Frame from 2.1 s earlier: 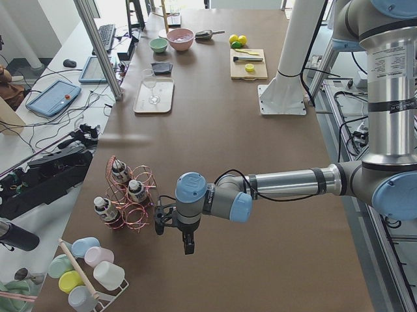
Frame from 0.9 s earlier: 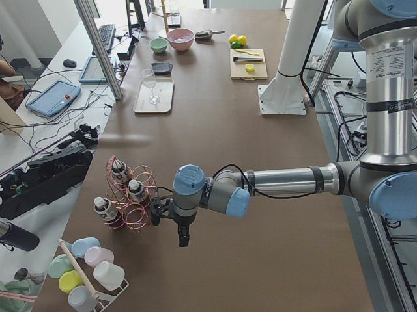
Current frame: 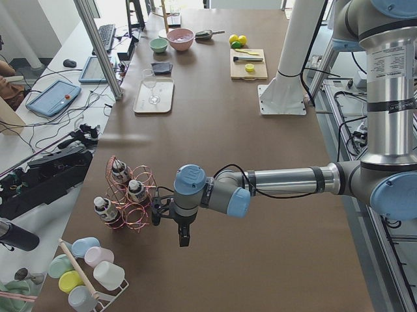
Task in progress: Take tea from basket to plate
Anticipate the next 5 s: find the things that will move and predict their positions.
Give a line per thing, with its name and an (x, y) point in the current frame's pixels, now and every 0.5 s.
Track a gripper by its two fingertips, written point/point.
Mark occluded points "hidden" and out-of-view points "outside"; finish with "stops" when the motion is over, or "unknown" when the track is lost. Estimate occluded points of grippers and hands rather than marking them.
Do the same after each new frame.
robot's left gripper: (182, 243)/(181, 219) (181, 241)/(180, 217) (169, 232)/(167, 209) (153, 214)/(143, 193) (138, 194)/(118, 178) (116, 180)/(90, 171) (110, 179)/(81, 174) (116, 174)/(89, 171) (121, 170)/(95, 167) (122, 172)/(99, 169) (120, 174)/(105, 173)
robot's right gripper: (206, 9)/(206, 3) (206, 9)/(206, 3) (205, 9)/(206, 4) (202, 13)/(201, 8) (198, 24)/(195, 19) (196, 34)/(191, 30) (196, 39)/(188, 37) (194, 47)/(184, 45) (192, 51)/(180, 49) (197, 52)/(183, 49) (200, 53)/(186, 51)

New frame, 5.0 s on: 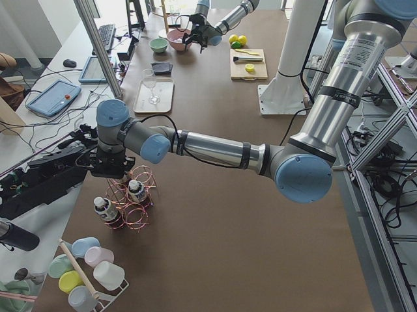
copper wire basket: (130, 196) (138, 187) (145, 177) (153, 167) (173, 137) (186, 116) (197, 99) (202, 92) (202, 94) stops
white-capped tea bottle: (121, 174) (127, 165) (133, 157) (140, 147) (158, 120) (172, 102) (185, 86) (191, 80) stops
white-capped tea bottle: (139, 194) (145, 184) (152, 174) (159, 162) (179, 132) (192, 112) (203, 96) (208, 89) stops
white-capped tea bottle: (108, 213) (116, 202) (124, 192) (133, 181) (159, 150) (175, 128) (187, 110) (193, 102) stops
robot's left gripper: (121, 174)/(105, 173) (116, 172)/(108, 171) (117, 158)/(111, 157) (137, 134)/(130, 134) (162, 105)/(156, 105) (180, 75)/(175, 75) (194, 66)/(189, 65) (198, 62)/(194, 62) (198, 64)/(194, 64) stops

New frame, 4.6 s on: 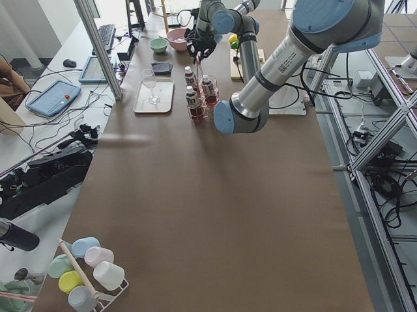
white-capped tea bottle: (192, 81) (192, 82) (193, 82) (193, 83) (193, 83) (193, 83) (193, 83) (192, 80) (190, 75) (181, 65) (169, 53)
robot's right gripper: (202, 47)/(188, 45) (203, 48)/(189, 46) (205, 52)/(190, 50) (204, 60)/(189, 58) (201, 68)/(187, 66) (199, 71)/(185, 69) (196, 73)/(183, 71) (190, 73)/(184, 72) (188, 67)/(183, 67) (184, 52)/(178, 51) (171, 26)/(165, 25)

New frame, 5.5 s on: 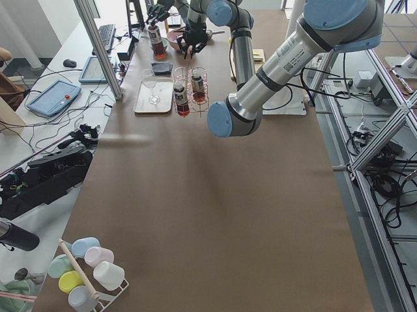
copper wire basket: (191, 88) (181, 99) (172, 109) (162, 121) (148, 145) (138, 166) (133, 181) (128, 196) (124, 199) (121, 198) (119, 197)
white-capped tea bottle: (156, 41) (158, 52) (160, 63) (162, 73) stops
white-capped tea bottle: (198, 86) (189, 97) (179, 107) (169, 117) (156, 142) (145, 163) (140, 179) (134, 194) (130, 197) (128, 196) (126, 194)
white-capped tea bottle: (181, 99) (170, 112) (159, 124) (148, 136) (131, 163) (119, 185) (111, 200) (104, 215) (101, 218) stops
robot's left gripper: (190, 61)/(186, 60) (176, 58)/(171, 57) (169, 71)/(164, 70) (150, 89)/(144, 88) (127, 111)/(120, 111) (121, 150)/(114, 149) (114, 177)/(107, 176) (104, 179)/(97, 178) (98, 179)/(92, 177) (97, 177)/(90, 176) (99, 175)/(91, 175)
robot's right gripper: (152, 24)/(148, 22) (148, 42)/(145, 39) (155, 57)/(152, 55) (157, 60)/(153, 57) (157, 59)/(154, 57) (161, 58)/(153, 53) (161, 57)/(152, 51) (162, 54)/(152, 49) (162, 54)/(155, 49) (168, 46)/(164, 41) (180, 30)/(178, 24)

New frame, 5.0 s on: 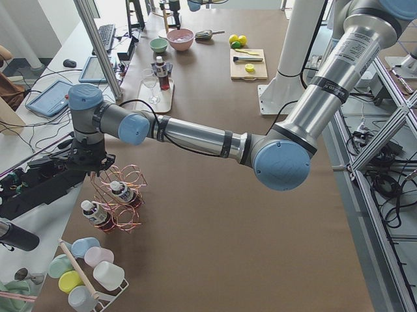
robot's left gripper: (99, 176)/(91, 175) (105, 170)/(85, 168) (138, 173)/(113, 165) (173, 182)/(152, 169) (183, 201)/(169, 182) (181, 222)/(174, 199) (180, 232)/(175, 209) stops
robot's right gripper: (179, 30)/(177, 25) (195, 20)/(194, 15) (196, 19)/(196, 14) (204, 19)/(205, 14) (206, 16)/(207, 10) stops

